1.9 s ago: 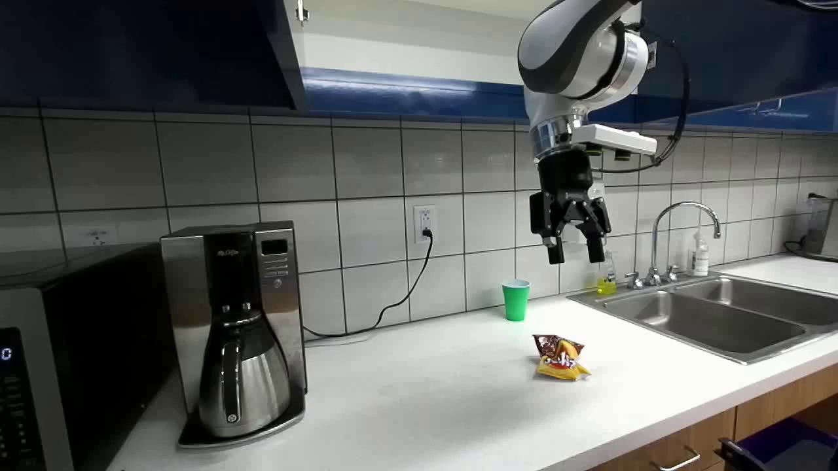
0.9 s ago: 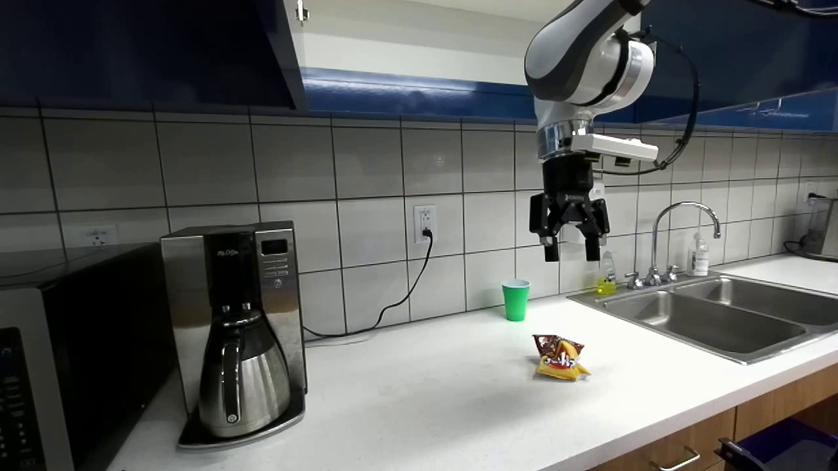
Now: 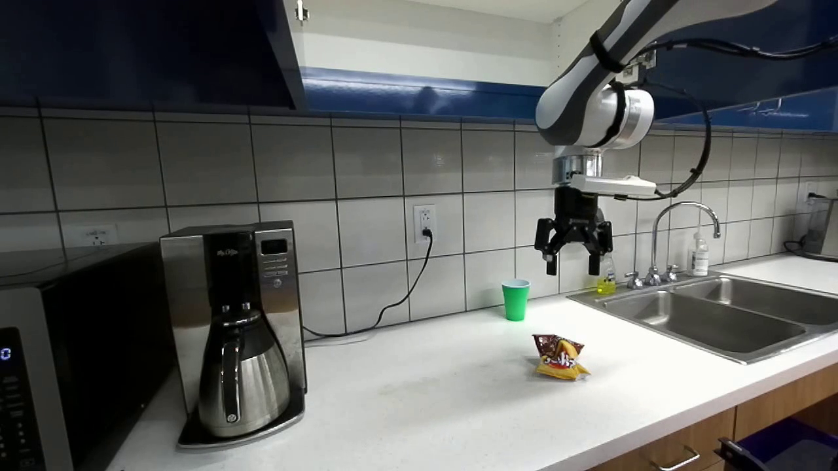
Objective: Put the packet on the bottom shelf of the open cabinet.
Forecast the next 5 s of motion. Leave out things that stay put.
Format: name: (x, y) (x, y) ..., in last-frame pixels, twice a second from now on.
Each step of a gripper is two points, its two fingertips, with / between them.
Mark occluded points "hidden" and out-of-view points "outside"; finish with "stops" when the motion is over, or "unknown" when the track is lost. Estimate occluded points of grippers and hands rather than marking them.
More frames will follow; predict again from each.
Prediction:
brown and yellow snack packet: (559, 357) (559, 357) (559, 357) (559, 357) (559, 357) (559, 357) (559, 357) (559, 358) (558, 358) (549, 353) (542, 348)
gripper: (592, 275)/(555, 276) (587, 297)/(550, 298) (591, 325)/(552, 328) (592, 341)/(553, 344) (589, 348)/(550, 350) (587, 352)/(548, 352) (582, 352)/(543, 352) (576, 356)/(547, 356) (562, 359)/(556, 359) (553, 354)/(553, 354) (540, 348)/(540, 348)

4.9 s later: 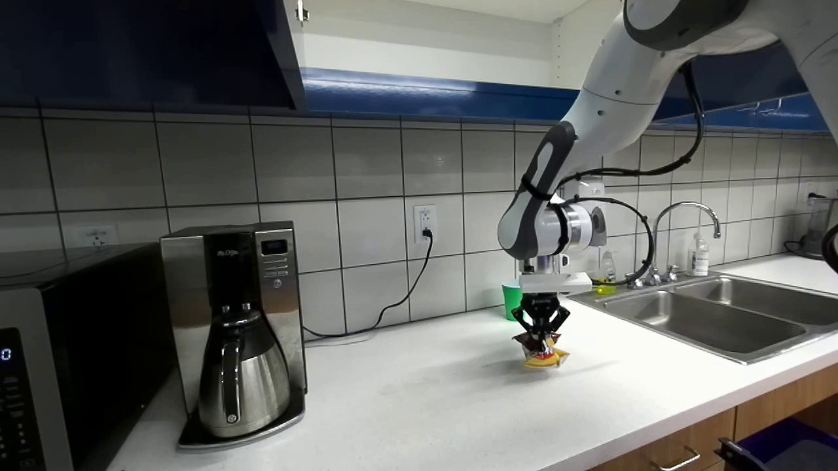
brown and yellow snack packet: (541, 349) (550, 340) (559, 331) (568, 317) (578, 249) (589, 181) (563, 102) (523, 56) (500, 31) (483, 44) (473, 57)
gripper: (542, 350)/(542, 350) (541, 336)/(540, 336) (557, 327)/(556, 327) (571, 317)/(571, 318) (588, 275)/(588, 275) (592, 180)/(592, 180) (568, 95)/(568, 95) (527, 54)/(526, 54) (505, 32)/(504, 32) (486, 44)/(486, 44) (476, 59)/(475, 59)

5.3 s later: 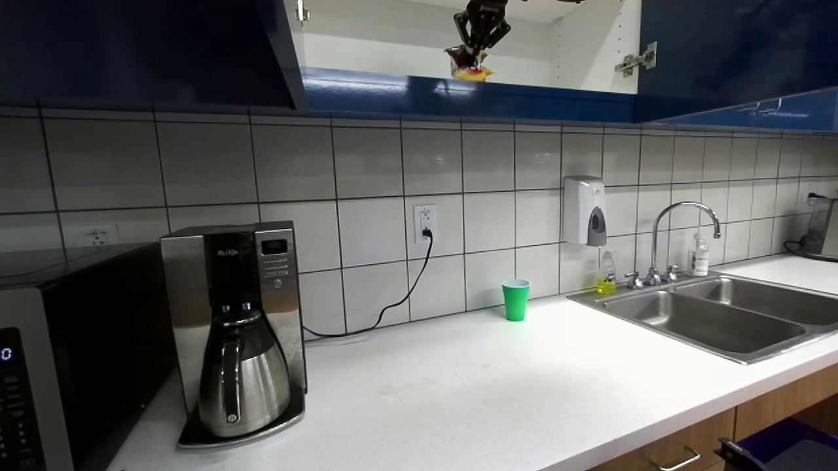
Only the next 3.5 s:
gripper: (472, 66)/(471, 66) (471, 75)/(467, 75) (482, 69)/(458, 67) (491, 60)/(458, 56) (510, 60)/(474, 54) (552, 67)/(512, 62) (580, 97)/(541, 94) (592, 149)/(556, 150)

